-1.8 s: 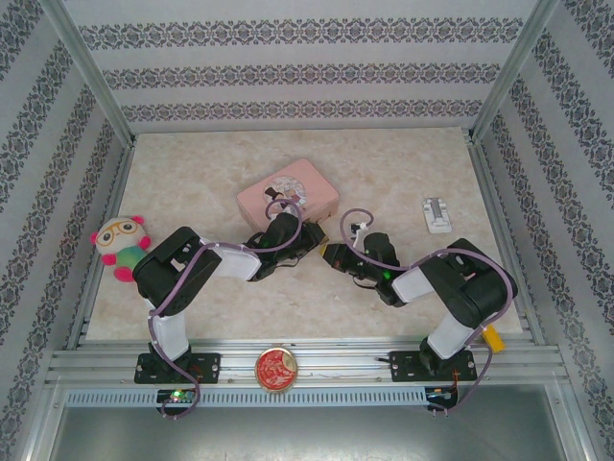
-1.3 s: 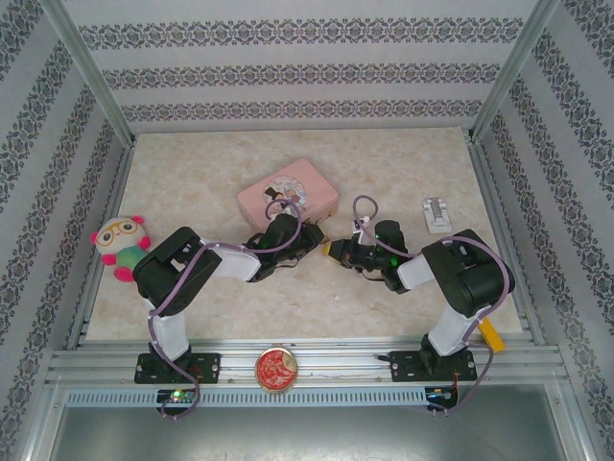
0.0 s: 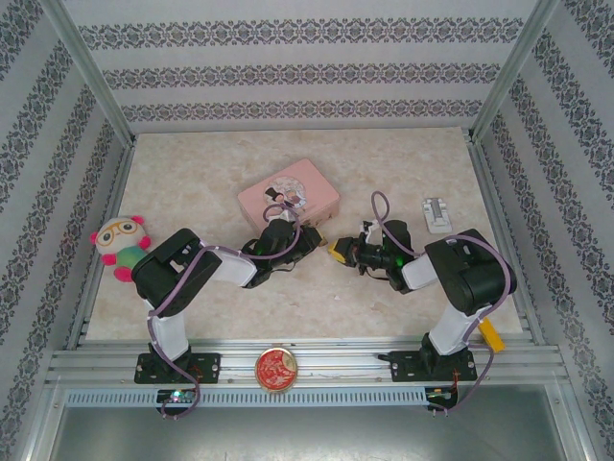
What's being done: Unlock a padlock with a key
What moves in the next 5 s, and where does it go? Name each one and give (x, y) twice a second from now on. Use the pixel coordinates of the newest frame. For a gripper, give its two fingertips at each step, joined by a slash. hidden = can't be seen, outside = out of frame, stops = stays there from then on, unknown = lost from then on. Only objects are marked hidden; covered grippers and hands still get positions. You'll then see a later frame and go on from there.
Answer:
robot's right gripper: (329, 247)/(329, 247) (328, 243)/(328, 243) (328, 241)/(328, 243) (335, 243)/(336, 250) (337, 246)/(339, 251) (331, 243)/(332, 246) (329, 245)/(329, 245) (327, 242)/(328, 244) (343, 249)/(345, 253) (379, 245)/(388, 248) (365, 267)/(380, 266)

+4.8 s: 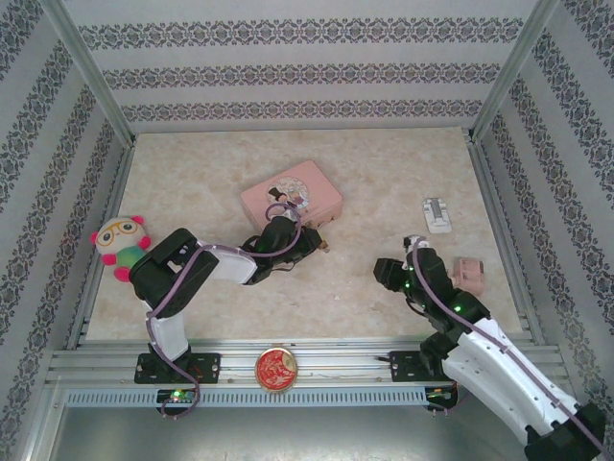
robot's right gripper: (378, 263)/(390, 265) (341, 266)/(360, 260) (325, 267)/(338, 260) (315, 267)/(327, 261) (313, 266)/(323, 260) (313, 261)/(321, 256) (317, 266)/(325, 262) (314, 263)/(322, 258) (313, 260)/(320, 256) (315, 256)/(316, 256) (319, 254)/(319, 254)

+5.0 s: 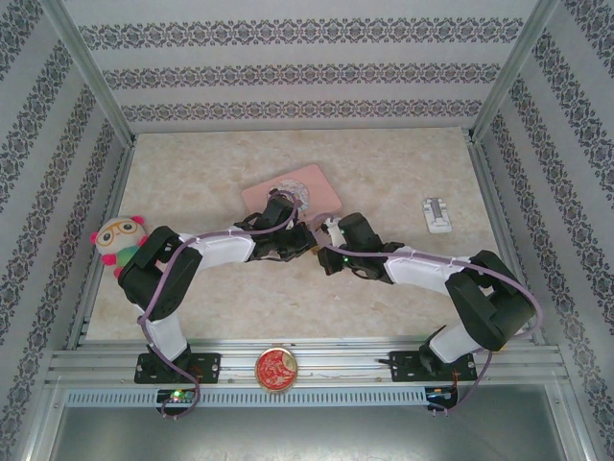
robot's left gripper: (316, 244)/(317, 243) (316, 244)/(317, 243) (314, 243)/(315, 242) (312, 243)/(318, 239) (312, 248)/(325, 239) (300, 252)/(323, 237) (270, 228)/(300, 221) (236, 218)/(270, 214) (236, 222)/(269, 220) stops
robot's right gripper: (319, 254)/(319, 254) (318, 254)/(318, 254) (317, 254)/(317, 254) (317, 252)/(317, 252) (322, 247)/(322, 247) (325, 244)/(326, 246) (325, 237)/(331, 239) (320, 236)/(327, 236) (311, 239)/(318, 238) (311, 237)/(314, 237) (310, 238)/(310, 238)

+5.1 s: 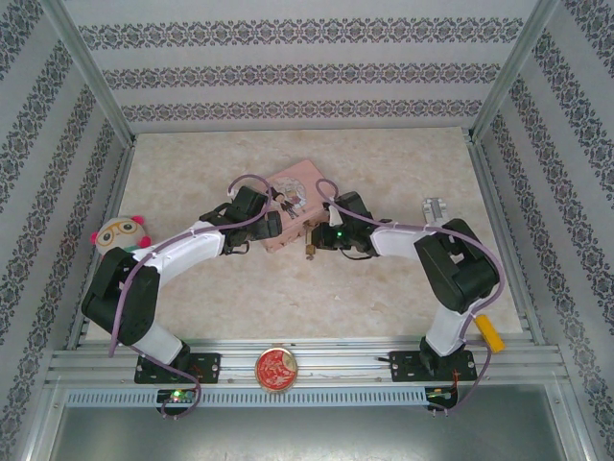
brass padlock: (310, 242) (313, 242) (312, 241) (311, 237) (309, 232) (312, 228) (313, 226) (317, 227) (324, 229) (334, 236) (332, 246)
small key: (310, 257) (313, 258) (308, 256) (306, 252) (304, 246) (306, 241) (307, 238) (310, 238) (318, 240) (327, 250) (328, 263)
robot's left gripper: (242, 226)/(274, 221) (246, 231)/(276, 222) (247, 237)/(277, 226) (249, 237)/(278, 226) (250, 238)/(279, 227) (247, 222)/(278, 213) (250, 225)/(282, 218) (251, 226)/(281, 220) (253, 226)/(278, 221) (232, 223)/(258, 217) (235, 217)/(265, 206)
robot's right gripper: (312, 238)/(312, 238) (314, 238)/(315, 238) (312, 236)/(313, 236) (312, 233)/(313, 233) (312, 227)/(312, 227) (317, 222)/(317, 222) (319, 220)/(319, 220) (321, 220)/(321, 220) (330, 224)/(330, 224) (338, 229)/(338, 230) (339, 248)/(339, 248)

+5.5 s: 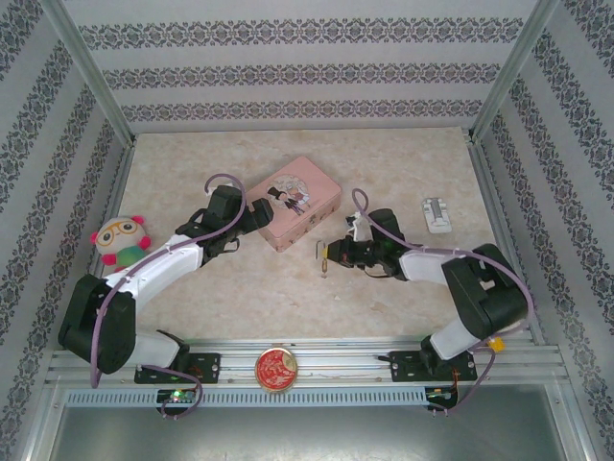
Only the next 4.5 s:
brass padlock: (322, 257) (333, 258) (344, 259) (352, 260) stops
small key: (324, 275) (333, 275) (343, 275) (353, 276) stops
robot's left gripper: (236, 218)/(266, 206) (235, 217)/(264, 205) (234, 217)/(263, 205) (234, 217)/(263, 204) (237, 219)/(266, 206) (246, 225)/(273, 213) (252, 227)/(278, 214) (259, 220)/(276, 212) (259, 209)/(271, 203) (259, 203)/(272, 196)
robot's right gripper: (323, 253)/(323, 254) (334, 252)/(335, 252) (346, 258)/(346, 258) (354, 254)/(361, 257) (357, 217)/(373, 220) (331, 176)/(358, 177) (319, 178)/(340, 177) (321, 188)/(339, 187) (326, 204)/(344, 205) (325, 217)/(344, 219)

